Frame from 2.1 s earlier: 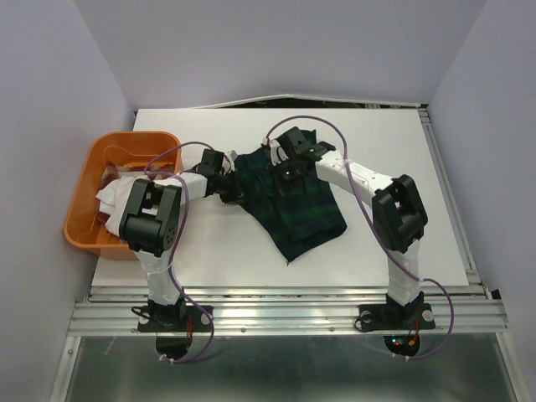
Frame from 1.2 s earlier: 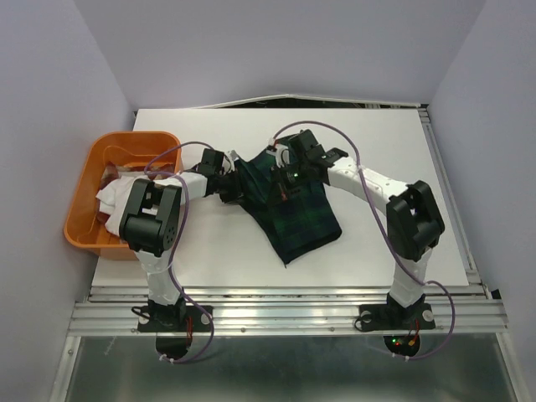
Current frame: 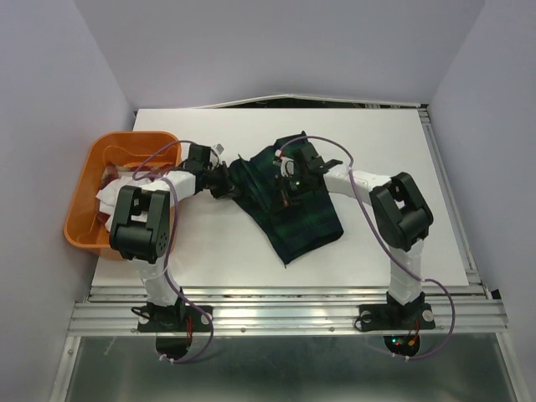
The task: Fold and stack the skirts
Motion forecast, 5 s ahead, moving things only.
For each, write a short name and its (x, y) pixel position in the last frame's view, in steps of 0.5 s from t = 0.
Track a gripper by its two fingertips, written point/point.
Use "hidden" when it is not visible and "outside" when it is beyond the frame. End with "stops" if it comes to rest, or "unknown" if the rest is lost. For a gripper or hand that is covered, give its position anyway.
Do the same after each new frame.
robot's left gripper: (242, 194)/(242, 194) (249, 190)/(249, 190) (250, 185)/(250, 185) (250, 183)/(255, 180) (222, 143)/(237, 138) (244, 164)/(258, 160) (250, 161)/(250, 161) (237, 165)/(237, 165) (229, 152)/(245, 155) (274, 222)/(277, 248) (292, 239)/(290, 265)
robot's right gripper: (270, 212)/(270, 212) (268, 207)/(268, 207) (269, 207)/(269, 207) (272, 219)/(272, 219) (266, 205)/(274, 206) (305, 201)/(315, 198) (316, 224)/(328, 221) (313, 227)/(324, 223) (310, 223)/(316, 221) (306, 247)/(308, 247) (304, 249)/(306, 249)

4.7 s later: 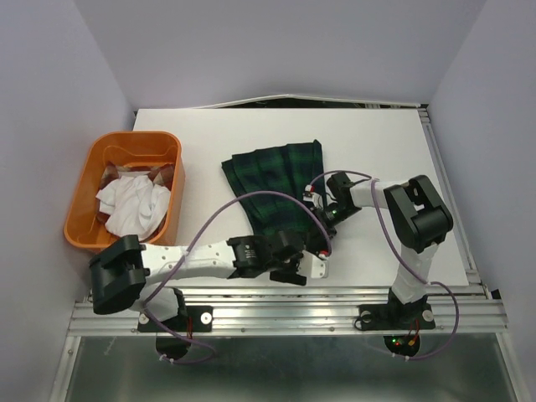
dark green plaid skirt: (281, 199) (281, 202) (281, 205) (292, 223) (293, 233) (292, 238) (291, 231) (290, 222) (290, 221) (311, 207) (373, 168)
robot's left gripper: (291, 237)/(289, 266) (290, 235)/(289, 254) (283, 253)/(283, 253) (296, 268)/(296, 268) (303, 209)/(303, 209) (294, 218)/(294, 218) (288, 219)/(288, 219) (282, 201)/(284, 208) (243, 136)/(263, 152) (207, 133)/(235, 145) (212, 141)/(237, 154)
robot's right gripper: (305, 249)/(307, 249) (304, 249)/(306, 249) (298, 210)/(308, 208) (284, 183)/(294, 179) (272, 227)/(277, 222) (270, 222)/(278, 216) (292, 167)/(307, 163) (321, 172)/(331, 169) (286, 223)/(304, 213) (311, 210)/(333, 203) (374, 173)/(396, 168)

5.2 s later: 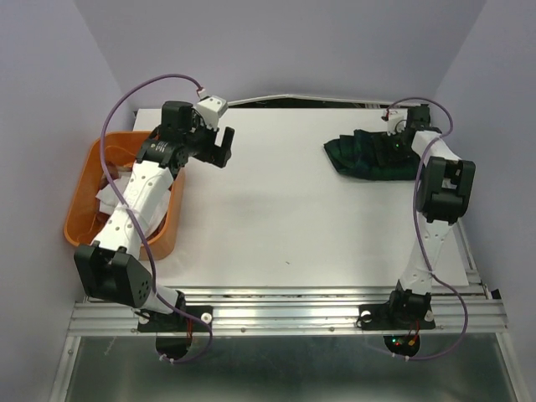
white skirt: (133, 206) (133, 206) (133, 205) (134, 202) (126, 172) (202, 148) (279, 219) (286, 221) (285, 223) (285, 223) (286, 209)
robot's left gripper: (205, 143)/(230, 154) (171, 138)/(198, 144) (116, 177)/(143, 182) (134, 200)/(148, 203) (113, 160)/(118, 162) (181, 116)/(186, 120) (278, 199)/(280, 202) (269, 178)/(285, 190) (234, 198)/(251, 205) (244, 223)/(258, 229) (258, 218)/(258, 218)
robot's right gripper: (377, 165)/(399, 158) (380, 156)/(402, 149) (388, 104)/(414, 97) (362, 142)/(385, 137) (364, 141)/(387, 136) (359, 152)/(379, 147) (353, 199)/(368, 196) (342, 221)/(356, 219) (315, 237)/(328, 232) (311, 234)/(312, 233) (311, 210)/(311, 210)

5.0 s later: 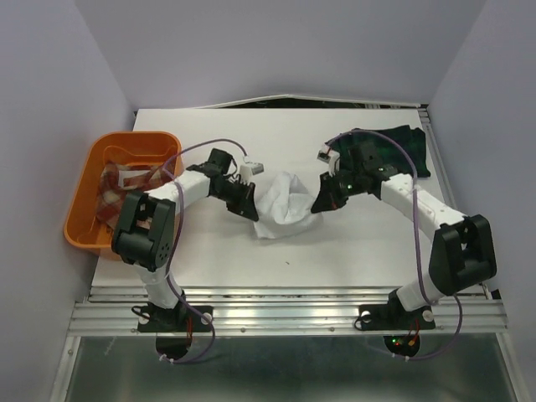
white skirt: (286, 209) (277, 133) (300, 211) (300, 211) (300, 211) (300, 211) (300, 211) (300, 207) (299, 210) (299, 226) (300, 231)
robot's left gripper: (258, 218)/(258, 218) (237, 134)/(237, 134) (231, 203)/(244, 218) (251, 164)/(265, 170) (252, 158)/(266, 162) (236, 148)/(252, 152) (226, 142)/(244, 146) (222, 145)/(240, 149) (211, 141)/(230, 145) (211, 170)/(227, 179) (246, 186)/(253, 207)
robot's right gripper: (311, 209)/(311, 209) (321, 140)/(321, 140) (334, 236)/(346, 232) (325, 174)/(338, 171) (310, 170)/(318, 169) (305, 162)/(305, 162) (306, 161)/(314, 159) (305, 170)/(305, 170) (292, 157)/(292, 157) (314, 264)/(314, 264) (310, 254)/(310, 254)

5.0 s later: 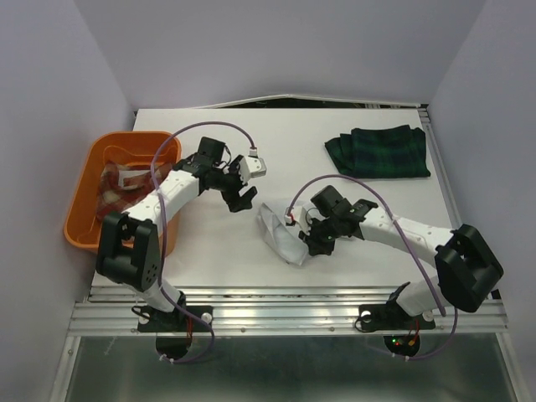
white skirt: (300, 231) (300, 231) (301, 229) (291, 184) (278, 148) (271, 150) (270, 105) (261, 151) (255, 193) (256, 196) (254, 213)
robot's left gripper: (246, 186)/(253, 207) (254, 196)/(264, 208) (263, 208)/(268, 211) (248, 160)/(248, 160) (215, 100)/(215, 100) (218, 110)/(218, 110) (212, 76)/(212, 76) (239, 205)/(243, 224) (234, 203)/(240, 215) (220, 213)/(225, 217) (224, 196)/(232, 201)
robot's right gripper: (310, 254)/(310, 254) (309, 253)/(309, 253) (309, 253)/(309, 253) (327, 184)/(327, 184) (333, 133)/(333, 133) (321, 130)/(321, 130) (325, 73)/(325, 73) (325, 216)/(339, 194) (306, 201)/(315, 189) (287, 202)/(296, 194) (276, 267)/(281, 254)

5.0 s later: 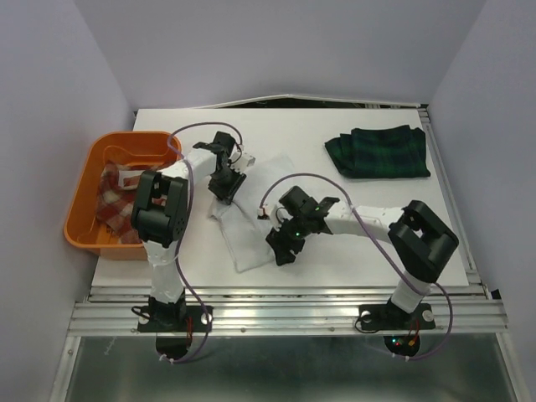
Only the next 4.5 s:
white skirt: (254, 213) (260, 217) (266, 219) (272, 219) stops
robot's left gripper: (224, 199)/(231, 203) (220, 179)/(229, 185) (220, 191)/(228, 195) (231, 168)/(242, 177) (230, 218)/(234, 233) (229, 252)/(229, 267) (231, 260)/(231, 266) (231, 260)/(231, 260) stops
robot's right gripper: (278, 263)/(284, 251) (293, 206)/(301, 196) (310, 237)/(316, 228) (317, 243)/(325, 229) (336, 250)/(339, 236) (328, 246)/(329, 231) (328, 244)/(328, 236) (333, 252)/(335, 233) (333, 252)/(333, 240) (329, 243)/(329, 243)

